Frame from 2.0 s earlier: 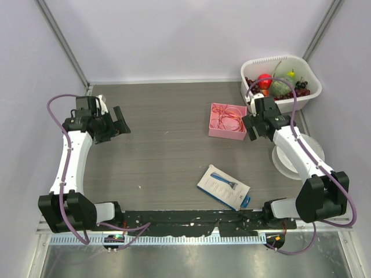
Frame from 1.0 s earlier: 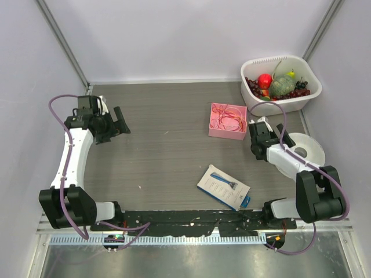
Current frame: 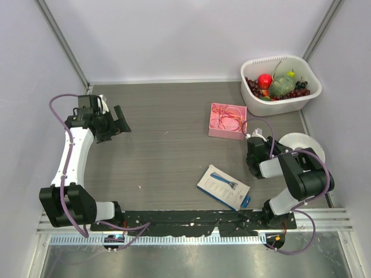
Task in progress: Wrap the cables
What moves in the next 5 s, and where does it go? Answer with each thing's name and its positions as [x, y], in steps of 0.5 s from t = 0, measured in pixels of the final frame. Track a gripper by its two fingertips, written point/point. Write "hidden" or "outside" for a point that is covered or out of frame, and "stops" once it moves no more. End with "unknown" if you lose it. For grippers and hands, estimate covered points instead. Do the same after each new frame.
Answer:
white plastic spool: [299, 156] [300, 151] [284, 146] [261, 139] [215, 135] [179, 131] [170, 129] [173, 132] stops
robot's left gripper: [112, 138]/[130, 130] [112, 138]/[130, 130] [112, 139]/[130, 131] [115, 138]/[133, 131] [113, 132]/[128, 122] [110, 135]/[119, 122] [110, 136]/[119, 122] [111, 136]/[119, 122] [110, 136]/[121, 125] [125, 124]/[143, 126] [128, 124]/[146, 127]
robot's right gripper: [286, 153]/[291, 148] [291, 143]/[291, 143] [282, 138]/[282, 138] [265, 129]/[265, 129] [218, 124]/[218, 124] [174, 127]/[174, 127] [167, 131]/[167, 128] [173, 146]/[172, 135] [166, 156]/[167, 138] [215, 115]/[227, 104] [223, 115]/[234, 112]

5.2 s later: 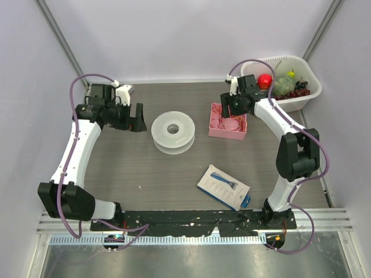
thin red cable: [226, 118] [226, 118] [226, 118] [226, 116] [233, 99] [242, 67] [237, 59] [216, 90] [191, 123] [182, 131] [180, 140]
robot's left gripper: [129, 126]/[147, 128] [131, 126]/[148, 129] [132, 126]/[149, 129] [133, 126]/[150, 128] [132, 127]/[149, 129] [132, 123]/[149, 125] [129, 111]/[147, 113] [134, 101]/[150, 107] [145, 95]/[155, 100] [150, 108]/[157, 110] [149, 117]/[149, 101]
robot's right gripper: [223, 116]/[234, 113] [229, 118]/[240, 114] [219, 116]/[229, 113] [220, 116]/[220, 116] [230, 78]/[230, 78] [243, 35]/[243, 35] outside [227, 42]/[227, 42] [183, 104]/[183, 104] [176, 106]/[176, 106] [169, 118]/[169, 118]

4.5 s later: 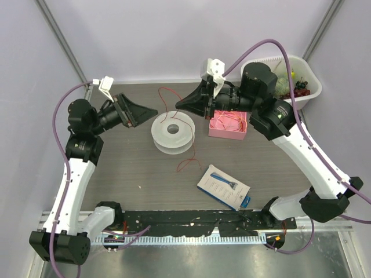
thin red cable: [182, 130] [180, 141] [179, 142] [177, 144] [173, 145] stops
robot's left gripper: [151, 110]/[157, 110] [149, 118]/[148, 100] [149, 126]/[146, 106] [151, 131]/[147, 109] [152, 122]/[148, 108] [145, 104]/[145, 104] [142, 104]/[142, 104] [138, 103]/[138, 103] stops
robot's right gripper: [176, 105]/[176, 105] [168, 120]/[168, 120] [166, 121]/[166, 121] [164, 127]/[164, 127] [159, 130]/[159, 130] [167, 143]/[167, 143] [167, 158]/[170, 136] [145, 128]/[153, 115] [137, 124]/[139, 121] [137, 124]/[137, 124] [137, 127]/[137, 127]

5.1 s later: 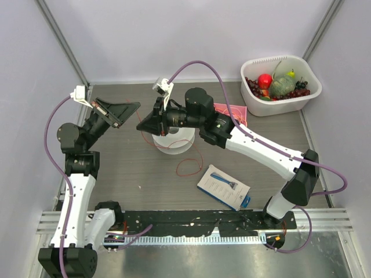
thin red cable: [172, 143] [161, 127] [162, 128] [162, 128] [162, 127] [163, 127] [170, 117] [186, 125] [195, 127] [197, 131] [198, 134]
robot's left gripper: [138, 102]/[138, 102] [120, 62]/[120, 62] [123, 68]/[123, 68] [124, 66]/[124, 66] [123, 66]/[123, 66] [123, 65]/[123, 65] [112, 62]/[112, 62] [88, 79]/[88, 79] [84, 90]/[84, 90] [87, 95]/[87, 95] [88, 97]/[88, 97]
robot's right gripper: [137, 128]/[138, 126] [165, 134]/[175, 121] [204, 152]/[209, 145] [206, 158]/[209, 156] [196, 166]/[199, 163] [195, 161]/[196, 160] [218, 136]/[218, 136] [284, 143]/[284, 143] [306, 162]/[306, 162] [307, 166]/[307, 166] [306, 169]/[306, 169]

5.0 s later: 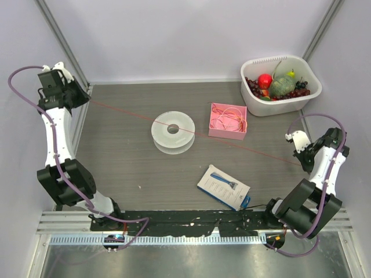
thin red cable: [198, 134] [198, 135] [199, 137] [200, 142] [200, 152] [203, 157] [206, 158] [206, 158] [206, 158] [217, 160] [221, 162]
robot's left gripper: [88, 97]/[88, 97] [90, 99]/[90, 99] [91, 99]/[91, 99] [109, 90]/[109, 90] [140, 87]/[140, 87] [154, 102]/[154, 102] [154, 103]/[154, 103] [153, 102]/[153, 102] [153, 103]/[154, 103] [139, 110]/[150, 116] [152, 120]/[155, 131]
robot's right gripper: [306, 170]/[306, 170] [305, 172]/[305, 172] [305, 173]/[305, 173] [307, 171]/[308, 171] [286, 156]/[299, 146] [241, 123]/[250, 109] [186, 122]/[191, 107] [153, 127]/[158, 114] [151, 116]/[151, 116] [174, 128]/[174, 128] [180, 142]/[180, 142]

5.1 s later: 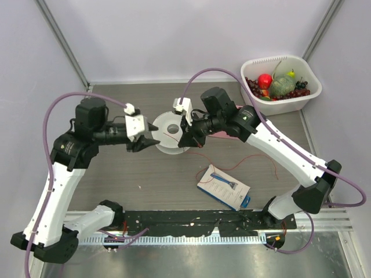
thin red cable: [221, 163] [220, 163] [220, 163] [220, 163] [217, 162] [218, 162] [221, 164] [220, 164] [220, 164] [219, 163] [219, 155]
robot's left gripper: [159, 130]/[160, 141] [160, 138]/[160, 145] [163, 137]/[163, 142] [165, 143]/[165, 143] [172, 145]/[172, 145] [169, 143]/[170, 149] [164, 142]/[165, 146] [173, 144]/[173, 149] [175, 151]/[175, 151] [175, 141]/[175, 141] [166, 114]/[166, 114]
robot's right gripper: [179, 145]/[179, 145] [177, 149]/[177, 149] [177, 151]/[177, 151] [176, 149]/[176, 149] [170, 141]/[170, 141] [173, 139]/[173, 139] [181, 150]/[181, 150] [180, 153]/[180, 153] [178, 153]/[178, 153] [176, 153]/[177, 139] [174, 129]/[182, 113]

